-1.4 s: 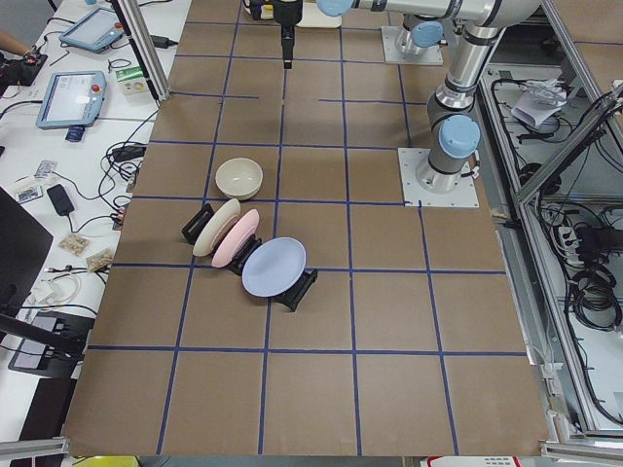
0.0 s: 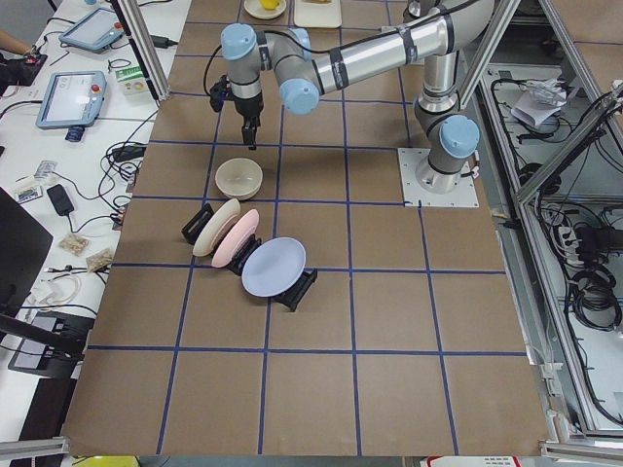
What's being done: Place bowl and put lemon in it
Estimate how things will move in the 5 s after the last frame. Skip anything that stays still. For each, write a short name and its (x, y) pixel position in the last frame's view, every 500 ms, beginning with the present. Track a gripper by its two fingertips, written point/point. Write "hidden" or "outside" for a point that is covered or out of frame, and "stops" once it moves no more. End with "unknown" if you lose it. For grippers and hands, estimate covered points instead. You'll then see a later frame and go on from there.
cream bowl: (238, 179) (238, 179) (238, 179) (238, 179) (239, 176) (240, 170) (242, 153) (248, 109) (254, 104) (260, 98) (266, 93)
right gripper: (252, 150)/(252, 143) (235, 184)/(236, 176) (230, 197)/(231, 190) (233, 199)/(234, 192) (235, 196)/(236, 190) (236, 189)/(237, 184) (239, 172)/(239, 168) (246, 128)/(246, 124) (253, 122)/(253, 118) (260, 115)/(260, 112) (266, 109)/(266, 105)

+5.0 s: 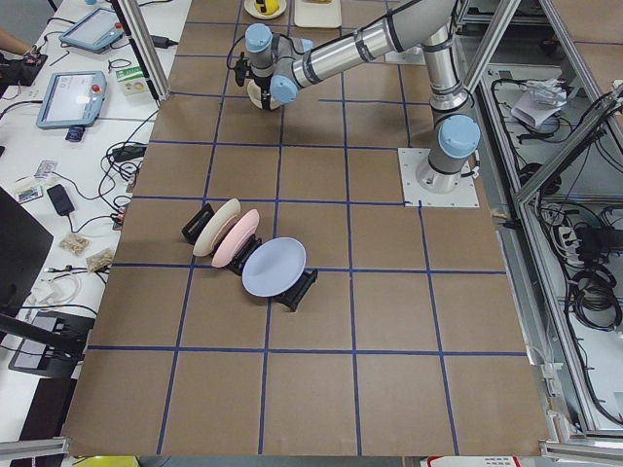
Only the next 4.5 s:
yellow lemon: (267, 6) (267, 28) (267, 50) (267, 72) (267, 83) (268, 92) stops
right gripper: (266, 110)/(266, 106) (269, 99)/(269, 94) (272, 87)/(272, 82) (275, 76)/(275, 70) (279, 75)/(279, 70) stops
left gripper: (263, 12)/(265, 4) (263, 34)/(264, 26) (262, 57)/(264, 48) (262, 79)/(264, 70) (262, 89)/(264, 80) (263, 98)/(264, 89) (262, 92)/(263, 83) (262, 85)/(263, 77) outside outside

